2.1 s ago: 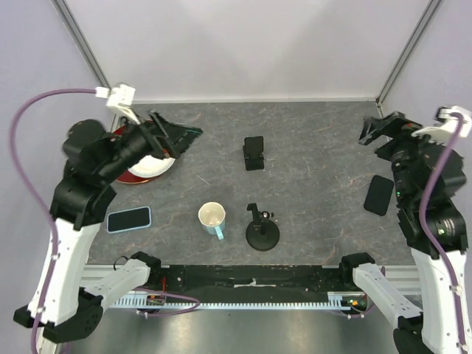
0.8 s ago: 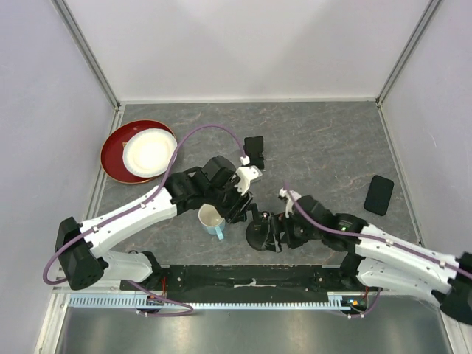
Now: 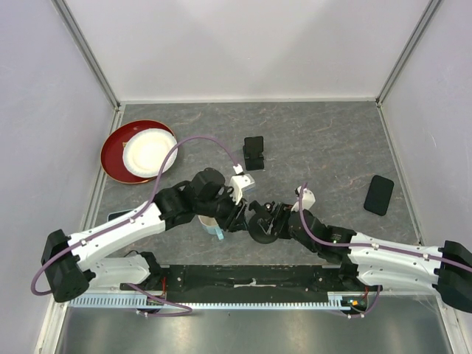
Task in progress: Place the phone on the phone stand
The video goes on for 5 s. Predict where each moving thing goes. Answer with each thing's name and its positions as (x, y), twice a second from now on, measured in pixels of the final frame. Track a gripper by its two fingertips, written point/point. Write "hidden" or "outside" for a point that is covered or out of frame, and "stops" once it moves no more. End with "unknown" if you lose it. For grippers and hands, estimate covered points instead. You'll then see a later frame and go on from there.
black phone: (379, 195) (379, 195) (379, 195) (379, 195) (379, 195) (378, 194) (372, 187) (366, 176) (366, 178) (365, 180) (359, 179)
black phone stand with round base: (263, 223) (268, 215) stops
robot's left gripper: (245, 222)/(248, 227) (242, 218)/(246, 226) (239, 164)/(255, 179) (226, 170)/(245, 183) stops
robot's right gripper: (260, 220)/(274, 222) (269, 214)/(287, 217) (286, 211)/(308, 219) (340, 175)/(359, 192) (388, 191)/(401, 214) (374, 188)/(388, 207) (356, 181)/(373, 197) (359, 174)/(374, 192) (362, 176)/(373, 191) (361, 177)/(374, 192) (351, 183)/(367, 195)

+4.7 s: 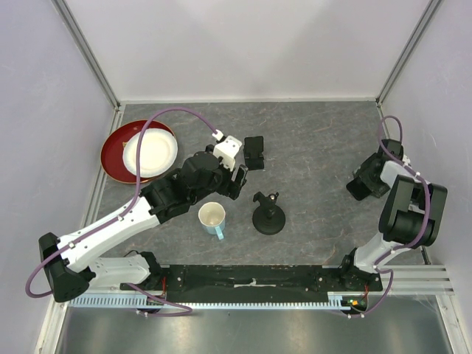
black phone: (365, 181) (353, 178) (339, 173) (320, 155) (288, 156) (267, 166) (254, 176) (245, 188) (241, 198) stops
robot's left gripper: (226, 167)/(245, 180) (226, 167)/(245, 180) (226, 167)/(245, 180) (226, 167)/(246, 180) (247, 143)/(261, 147) (264, 153)/(269, 153) (257, 156)/(258, 157) (248, 175)/(248, 176) (245, 180)/(243, 184) (244, 180)/(239, 190) (249, 183)/(248, 187)
robot's right gripper: (357, 179)/(371, 193) (343, 181)/(360, 191) (330, 173)/(347, 181) (314, 153)/(333, 158) (277, 163)/(297, 159) (253, 180)/(273, 171) (246, 185)/(270, 172) (245, 220)/(252, 199) (236, 212)/(236, 210) (236, 212)/(237, 210) (233, 209)/(233, 208)

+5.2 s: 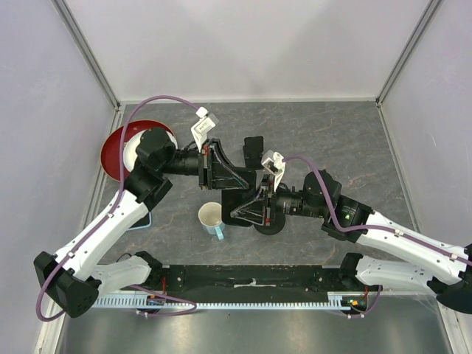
black phone: (238, 198) (224, 188) (207, 176) (201, 171) (209, 176) (217, 180) (226, 185) (232, 193) (235, 193) (245, 192) (251, 200)
black phone stand with round base: (268, 215) (268, 215) (268, 215) (268, 215) (268, 214) (268, 214) (268, 213) (263, 214) (255, 214) stops
robot's left gripper: (249, 183)/(249, 184) (233, 151)/(234, 151) (193, 146)/(195, 146) (206, 156)/(207, 156) (217, 163)/(218, 163) (222, 163)/(223, 164) (234, 169)/(235, 170) (241, 180)/(241, 181) (242, 181)/(242, 183) (257, 181)/(257, 183) (260, 190)/(259, 191)
robot's right gripper: (232, 210)/(233, 208) (239, 208)/(257, 193) (252, 210)/(277, 203) (263, 208)/(287, 205) (268, 208)/(291, 205) (278, 209)/(283, 208) (277, 207)/(282, 205) (274, 213)/(278, 209) (265, 218)/(279, 205) (270, 216)/(283, 208) (265, 211)/(274, 207)

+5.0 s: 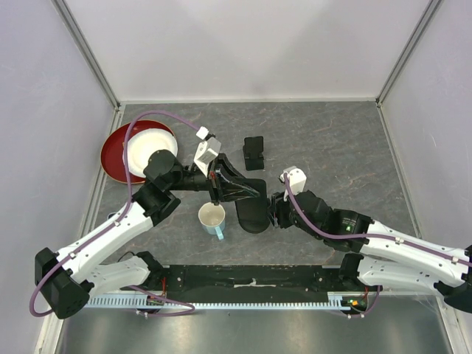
black phone: (251, 201) (254, 200) (266, 202) (256, 211) (254, 210) (251, 208) (252, 209) (257, 211) (263, 211) (267, 207) (266, 203)
robot's left gripper: (260, 189)/(259, 191) (262, 190)/(261, 192) (275, 191)/(274, 193) (264, 205)/(263, 207) (255, 202)/(255, 204) (256, 201)/(256, 204) (257, 202)/(257, 204) (267, 202)/(266, 204) (274, 205)/(273, 207) (274, 207)/(273, 209) (274, 197)/(273, 198)
robot's right gripper: (265, 210)/(274, 206) (269, 204)/(270, 203) (271, 211)/(287, 203) (272, 209)/(285, 204) (266, 210)/(277, 202) (266, 206)/(274, 201) (269, 203)/(270, 202) (269, 201)/(269, 201) (269, 198)/(269, 198) stops

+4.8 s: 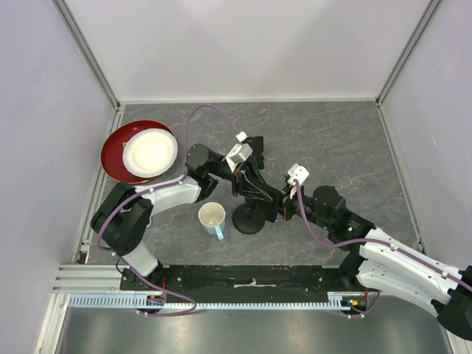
black phone: (267, 202) (264, 204) (263, 198) (262, 192) (254, 188) (248, 191) (250, 198) (253, 205) (254, 210) stops
black phone stand with round base: (250, 214) (250, 214) (249, 214) (248, 213) (241, 210) (237, 209) (240, 214) (244, 218) (247, 222) (249, 224) (251, 226)
robot's left gripper: (274, 196)/(273, 198) (271, 197)/(270, 199) (272, 193)/(273, 195) (267, 177)/(269, 178) (256, 167)/(258, 167) (249, 174)/(251, 175) (266, 191)/(268, 192) (267, 202)/(268, 204) (262, 211)/(262, 213) (262, 211)/(262, 213) (266, 212)/(265, 214)
robot's right gripper: (265, 199)/(265, 199) (267, 197)/(267, 197) (269, 196)/(269, 196) (273, 195)/(273, 195) (255, 209)/(255, 209) (267, 209)/(277, 203) (270, 219)/(283, 209) (263, 231)/(279, 214) (257, 230)/(269, 214) (251, 227)/(253, 224) (254, 229)/(258, 223)

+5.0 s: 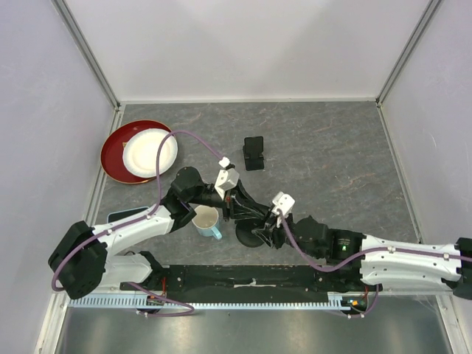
robot's left gripper: (266, 213)/(265, 214) (266, 208)/(266, 210) (266, 200)/(266, 204) (260, 193)/(263, 212) (243, 187)/(247, 208) (215, 180)/(230, 194) (207, 184)/(224, 198) (202, 185)/(219, 199) stops
robot's right gripper: (254, 229)/(258, 223) (247, 227)/(262, 214) (253, 220)/(268, 203) (253, 222)/(267, 204) (253, 219)/(271, 202) (245, 210)/(272, 203) (237, 213)/(267, 211) (230, 209)/(260, 212) (233, 207)/(263, 210) (241, 210)/(272, 207) (246, 208)/(274, 198)

